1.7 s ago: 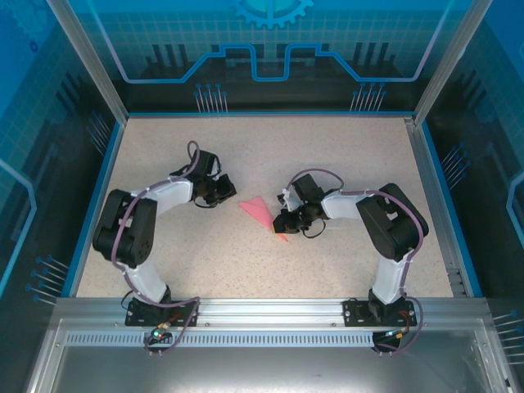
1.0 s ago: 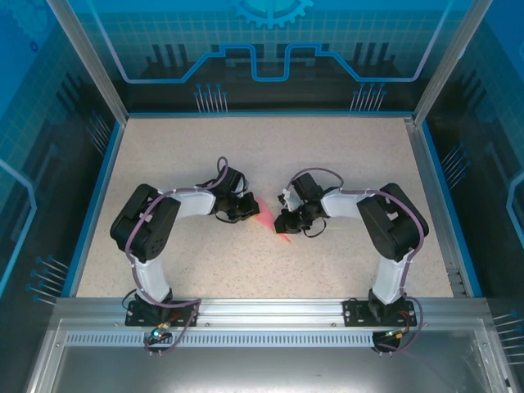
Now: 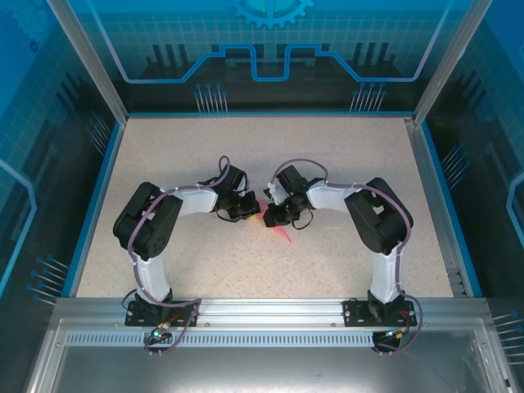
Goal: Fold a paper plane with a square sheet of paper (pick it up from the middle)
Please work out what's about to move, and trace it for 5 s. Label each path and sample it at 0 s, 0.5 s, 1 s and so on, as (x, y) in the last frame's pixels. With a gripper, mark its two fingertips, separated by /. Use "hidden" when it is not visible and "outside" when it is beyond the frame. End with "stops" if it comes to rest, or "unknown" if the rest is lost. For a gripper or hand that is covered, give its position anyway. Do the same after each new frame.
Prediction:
pink paper plane: (261, 214) (261, 213) (261, 213) (262, 212) (262, 213) (263, 214) (264, 216) (276, 206) (295, 202) (291, 214) (287, 218)
robot's left gripper: (257, 213)/(258, 213) (257, 213)/(257, 213) (253, 211)/(258, 209) (252, 208)/(269, 203) (255, 215)/(267, 212) (255, 215)/(264, 213) (258, 219)/(260, 218) (274, 200)/(275, 200) (290, 206)/(290, 206) (282, 219)/(282, 219) (277, 222)/(277, 222)
robot's right gripper: (266, 226)/(268, 226) (283, 241)/(284, 241) (290, 231)/(300, 230) (302, 215)/(323, 215) (305, 216)/(327, 218) (306, 216)/(327, 218) (306, 218)/(327, 219) (308, 212)/(329, 214) (306, 212)/(319, 214) (295, 215)/(305, 216) (289, 214)/(300, 214)

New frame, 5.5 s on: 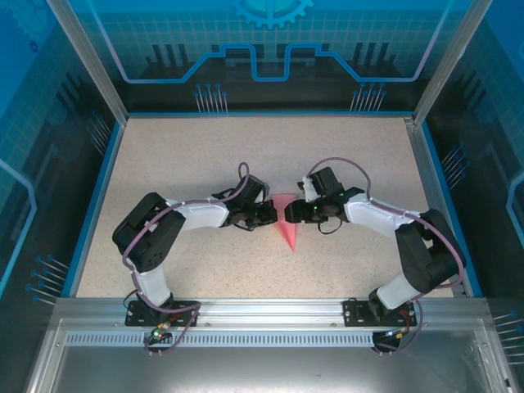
pink paper plane: (284, 215) (303, 210) (301, 213) (298, 214) (298, 214) (297, 214) (296, 214) (294, 213) (293, 211) (290, 210) (288, 210)
robot's left gripper: (276, 219)/(276, 219) (294, 208)/(294, 208) (292, 215)/(293, 215) (290, 215)/(290, 215) (290, 215)/(290, 215) (289, 216)/(289, 216) (286, 216)/(289, 215) (264, 206)/(275, 201) (239, 211)/(258, 201) (221, 215)/(245, 202) (217, 216)/(242, 203)
robot's right gripper: (287, 217)/(300, 217) (301, 211)/(317, 214) (302, 215)/(318, 219) (298, 220)/(311, 222) (294, 224)/(306, 225) (292, 227)/(302, 227) (296, 225)/(301, 225) (293, 221)/(298, 221) (292, 221)/(297, 220) stops

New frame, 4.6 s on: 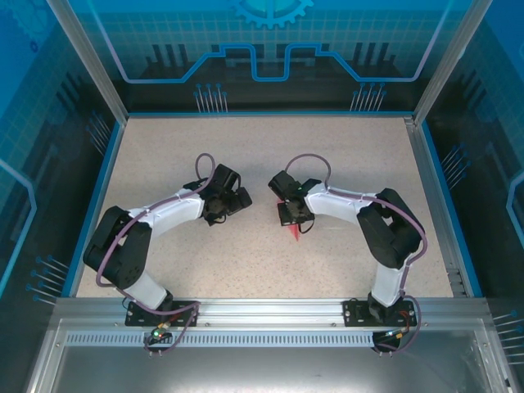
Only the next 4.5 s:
pink paper plane: (289, 210) (287, 210) (282, 193) (278, 181) stops
robot's left gripper: (219, 215)/(244, 202) (217, 217)/(241, 204) (211, 217)/(236, 204) (208, 219)/(232, 205) (206, 220)/(231, 207) (185, 197)/(211, 182) (147, 206)/(175, 193) (152, 201)/(180, 194) (166, 190)/(193, 187) (169, 185)/(196, 183)
robot's right gripper: (293, 218)/(293, 218) (292, 219)/(293, 219) (285, 206)/(286, 206) (280, 189)/(282, 189) (278, 189)/(285, 188) (290, 150)/(321, 151) (365, 189)/(395, 196) (353, 187)/(382, 190) (346, 181)/(374, 181) (344, 182)/(372, 180)

